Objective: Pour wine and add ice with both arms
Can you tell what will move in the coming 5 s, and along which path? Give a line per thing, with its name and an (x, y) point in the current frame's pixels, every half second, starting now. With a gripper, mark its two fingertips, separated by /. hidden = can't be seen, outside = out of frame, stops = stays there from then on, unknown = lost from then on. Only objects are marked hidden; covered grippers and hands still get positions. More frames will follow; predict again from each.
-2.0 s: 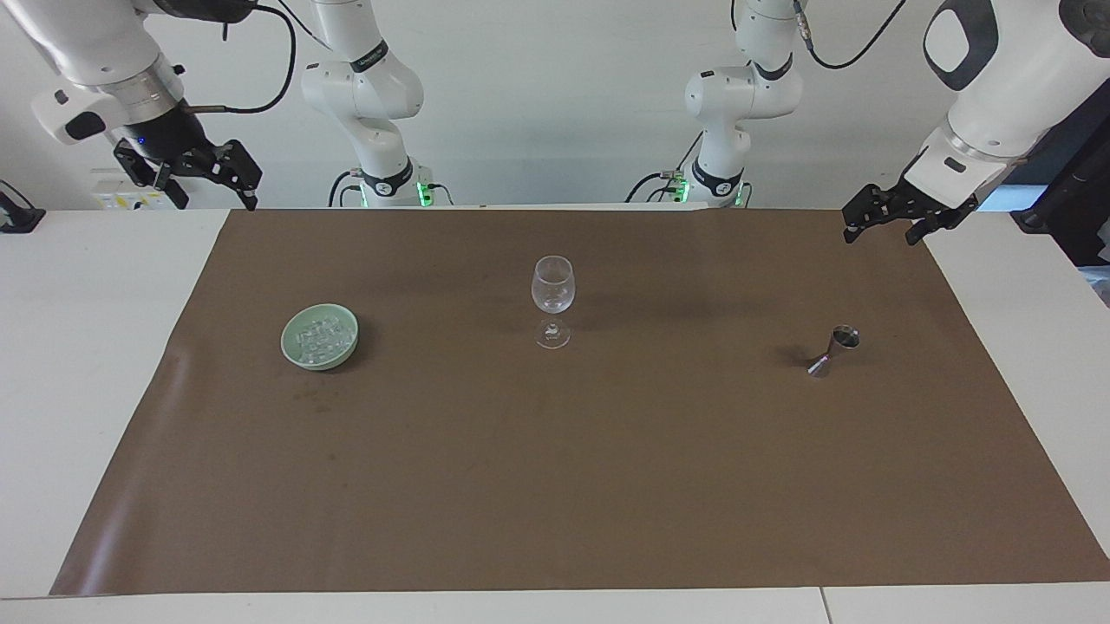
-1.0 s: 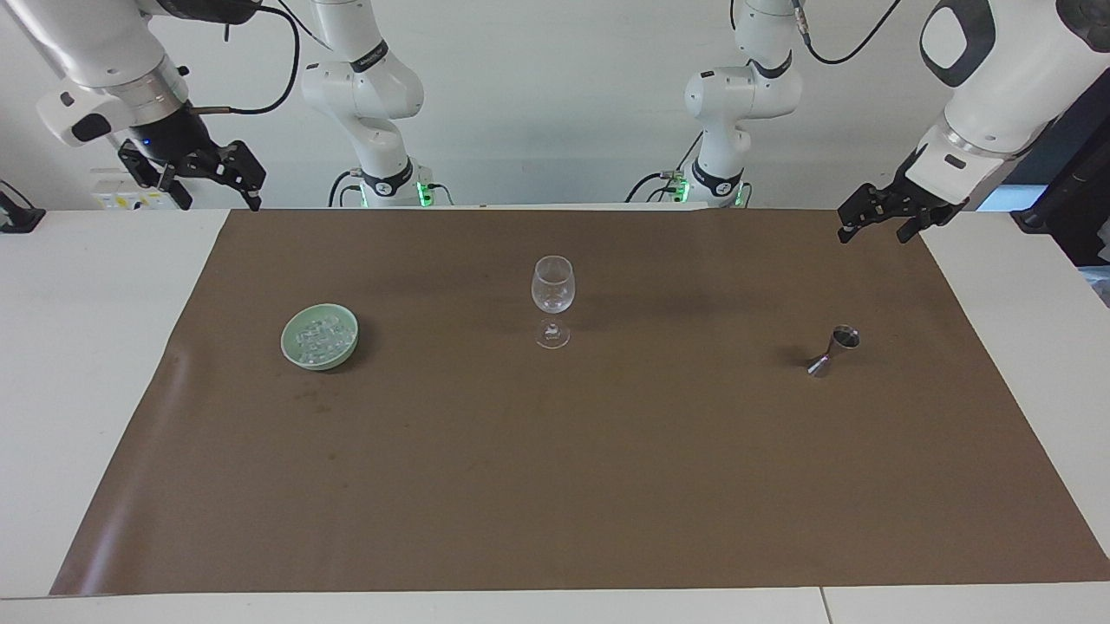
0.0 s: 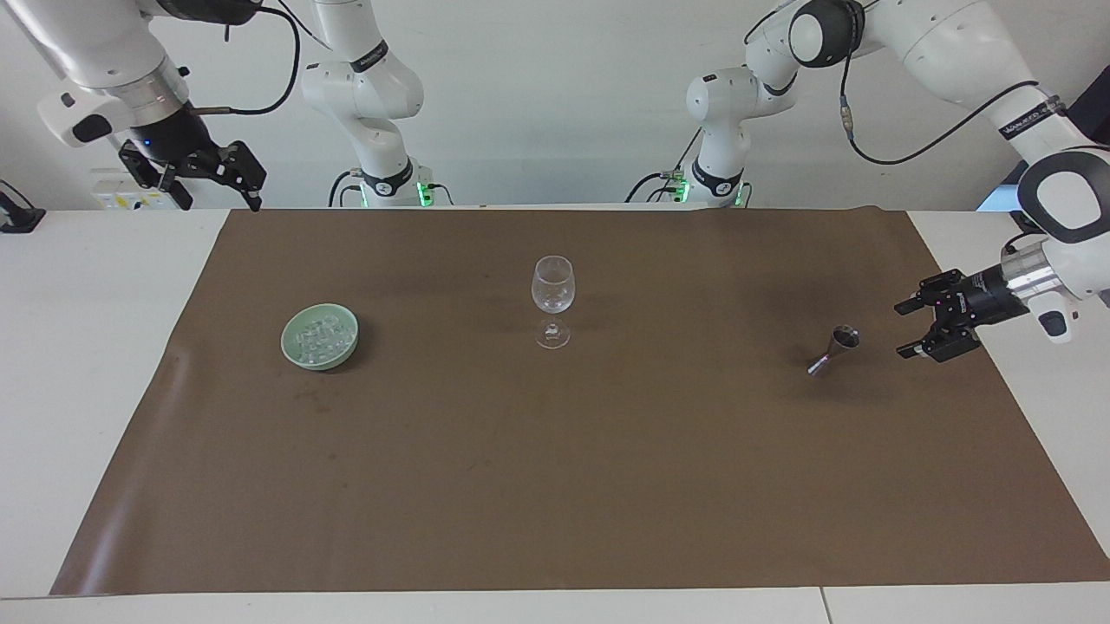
metal jigger: (832, 352) (832, 352) (832, 352) (832, 352) (832, 352) (832, 352) (833, 352) (836, 355) (828, 334) (752, 296) (654, 277)
robot's left gripper: (902, 350)/(900, 311) (894, 379)/(879, 336) (881, 374)/(861, 332) (859, 380)/(835, 339) (853, 377)/(826, 338) (853, 382)/(824, 344) (841, 379)/(821, 352) (832, 371)/(825, 361) (822, 349)/(817, 340) (757, 309)/(753, 300) (647, 287)/(646, 277)

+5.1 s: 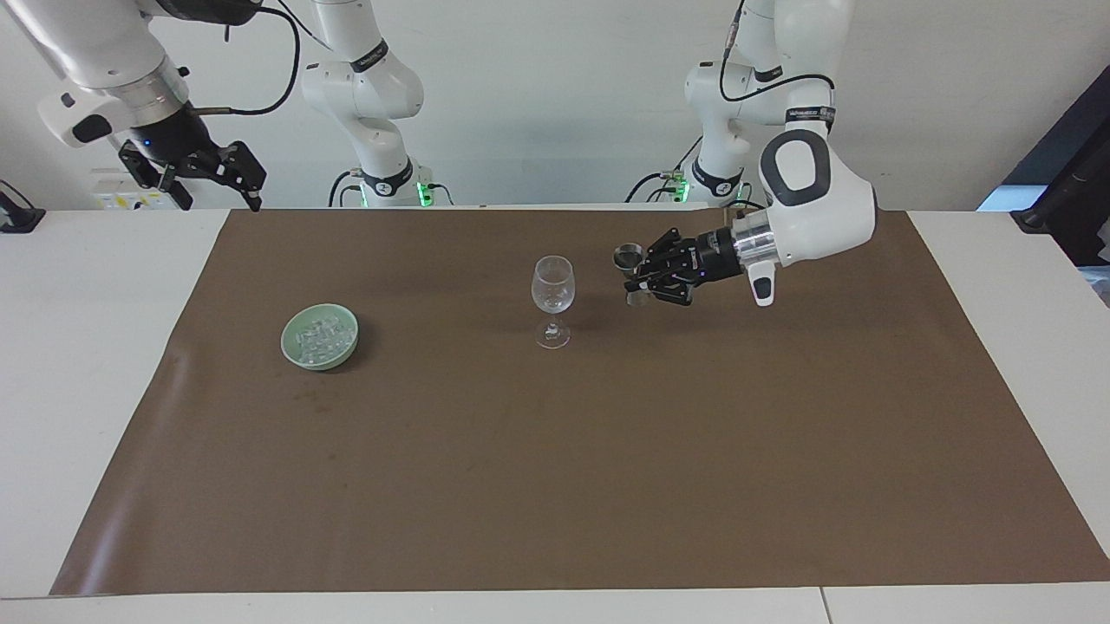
metal jigger: (631, 274) (606, 270) (597, 267) (599, 269) (598, 270) (595, 271) (593, 272) (595, 269) (600, 266) (653, 277) (735, 292)
robot's left gripper: (630, 287)/(629, 277) (598, 283)/(598, 273) (596, 280)/(597, 271) (597, 281)/(599, 272) (598, 281)/(601, 273) (597, 285)/(600, 278) (596, 286)/(599, 279) (595, 279)/(599, 272) (595, 275)/(597, 268) (651, 293)/(650, 283) (741, 305)/(737, 295)
robot's right gripper: (189, 205)/(254, 206) (189, 205)/(254, 206) (189, 205)/(254, 206) (189, 205)/(254, 206) (189, 205)/(254, 206) (189, 204)/(253, 206) (211, 222)/(272, 220) (246, 272)/(302, 266) (270, 312)/(320, 305) (296, 324)/(339, 316) (300, 334)/(335, 327)

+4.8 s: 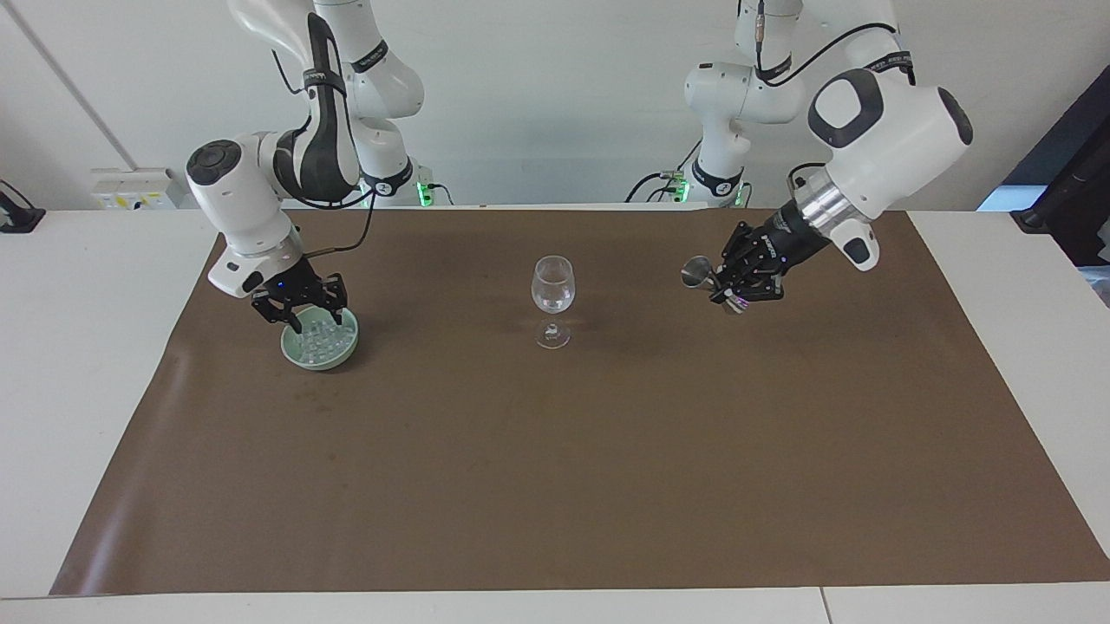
metal jigger: (713, 284) (780, 307) (817, 340) (839, 361) stops
robot's left gripper: (718, 300)/(715, 290) (780, 322)/(775, 313) (812, 355)/(806, 345) (833, 373)/(827, 363) (830, 371)/(823, 362) (827, 367)/(821, 358) (849, 367)/(827, 333) (901, 358)/(883, 320) (907, 341)/(911, 316) (871, 311)/(907, 297) (850, 292)/(901, 288)

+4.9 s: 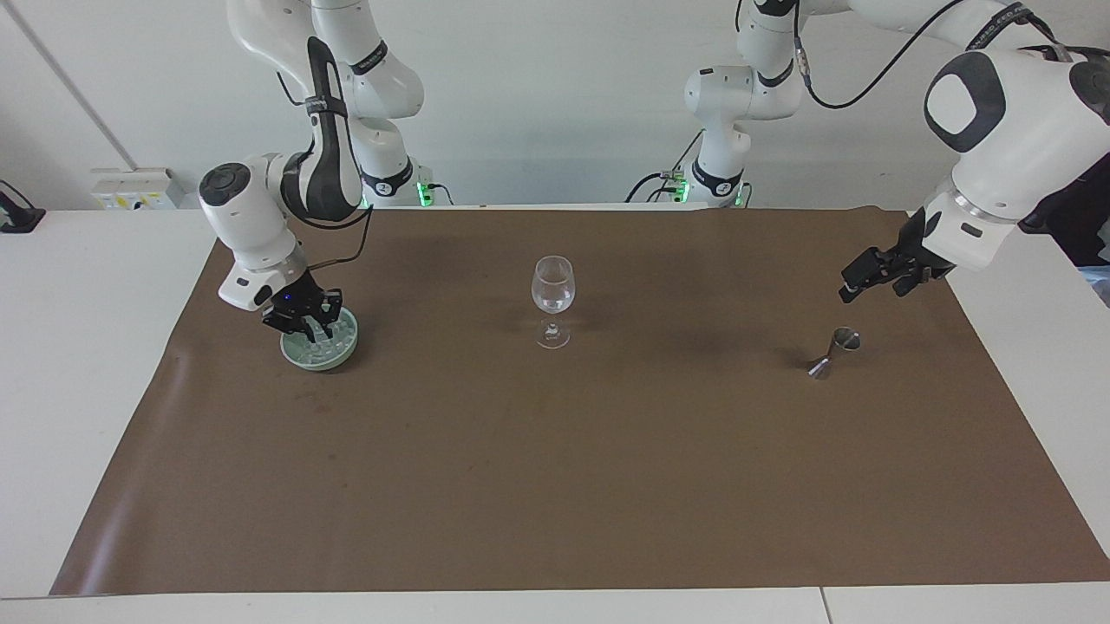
clear ice cube: (321, 338) (358, 321) (418, 298) (526, 266) (555, 263) (555, 262) (555, 292) stops
robot's left gripper: (847, 297)/(897, 291) (860, 276)/(914, 274) (837, 257)/(893, 258) (835, 253)/(892, 253) (836, 247)/(894, 249) stops
robot's right gripper: (314, 340)/(328, 336) (316, 333)/(330, 329) (408, 299)/(424, 297) (530, 260)/(546, 259) (549, 264)/(564, 263) (549, 264)/(564, 263) (544, 263)/(569, 261) (506, 266)/(551, 265) (368, 260)/(426, 261) (249, 243)/(307, 248) (201, 208)/(263, 212)

